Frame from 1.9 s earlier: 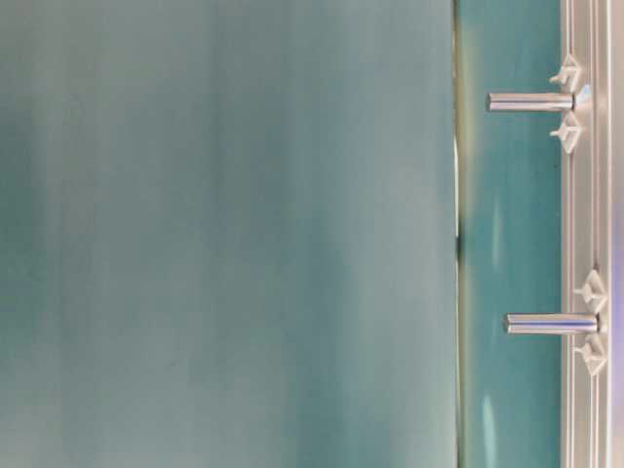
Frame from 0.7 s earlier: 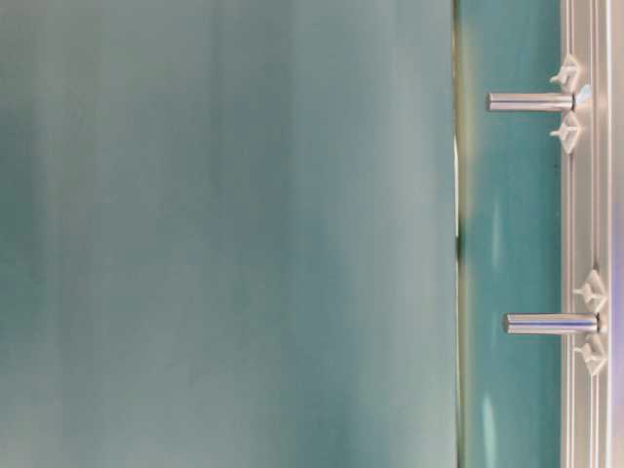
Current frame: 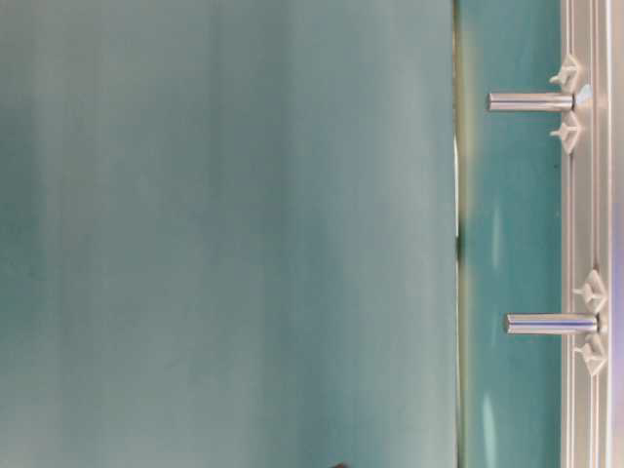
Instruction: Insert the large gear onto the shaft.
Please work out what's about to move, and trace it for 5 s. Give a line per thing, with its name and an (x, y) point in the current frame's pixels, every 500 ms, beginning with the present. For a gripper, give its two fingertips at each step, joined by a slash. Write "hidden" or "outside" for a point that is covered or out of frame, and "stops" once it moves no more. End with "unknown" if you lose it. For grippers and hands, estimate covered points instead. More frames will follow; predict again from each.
black robot gripper: (347, 466)/(342, 464) (450, 429)/(434, 411) (540, 399)/(525, 380) (610, 398)/(607, 375) outside outside outside outside outside outside outside

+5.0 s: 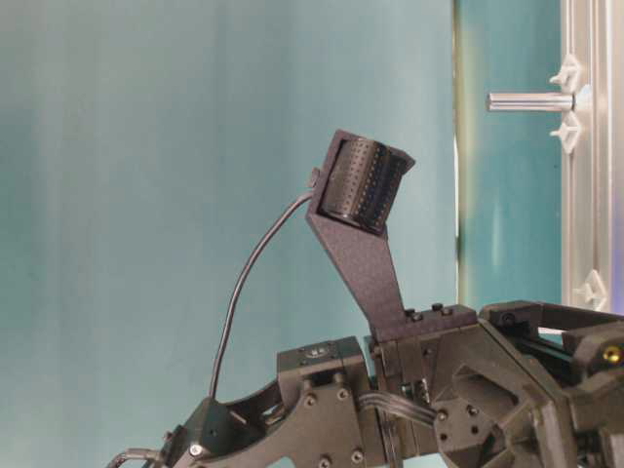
large blue gear: hidden hidden (621, 297) (605, 287) (499, 226) (423, 174) (429, 108) (489, 96) stops
black robot gripper: outside outside outside (621, 301)/(613, 284) (492, 233)/(481, 225) (413, 177)/(402, 175) (421, 108)/(410, 108) (485, 89)/(471, 91) stops

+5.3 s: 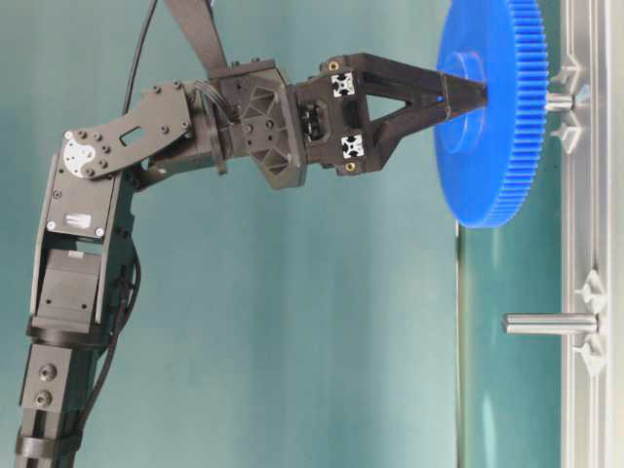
large blue gear: (491, 100) (479, 98) (485, 90) (490, 91) (481, 100) (483, 98) (493, 101) (492, 101) (492, 99) (492, 99) (524, 100)
black robot gripper: (487, 95)/(475, 97) (475, 92)/(463, 94) (480, 83)/(468, 86) (484, 84)/(472, 86) (476, 93)/(464, 96) (480, 89)/(467, 92) (490, 91)/(477, 95) (489, 91)/(476, 94) (490, 89)/(477, 92) (490, 90)/(477, 92) (404, 80)/(394, 77)

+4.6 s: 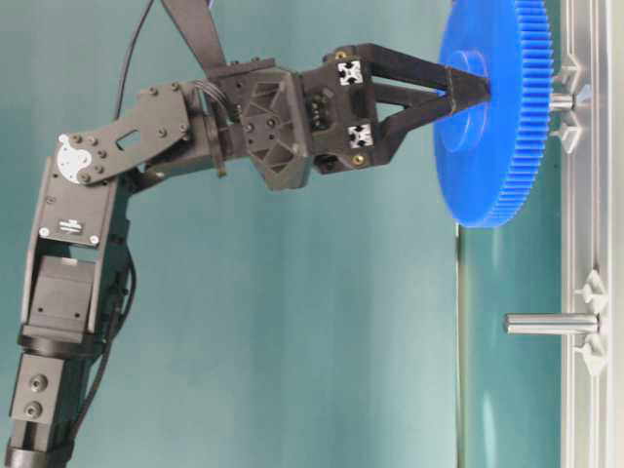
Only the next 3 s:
large blue gear: (492, 99) (532, 101) (557, 101) stops
black robot gripper: (490, 90)/(477, 92) (380, 78)/(371, 72) (303, 113)/(296, 103) (278, 225)/(269, 215) (261, 326)/(251, 314) (282, 357)/(274, 339) (253, 405)/(244, 392)

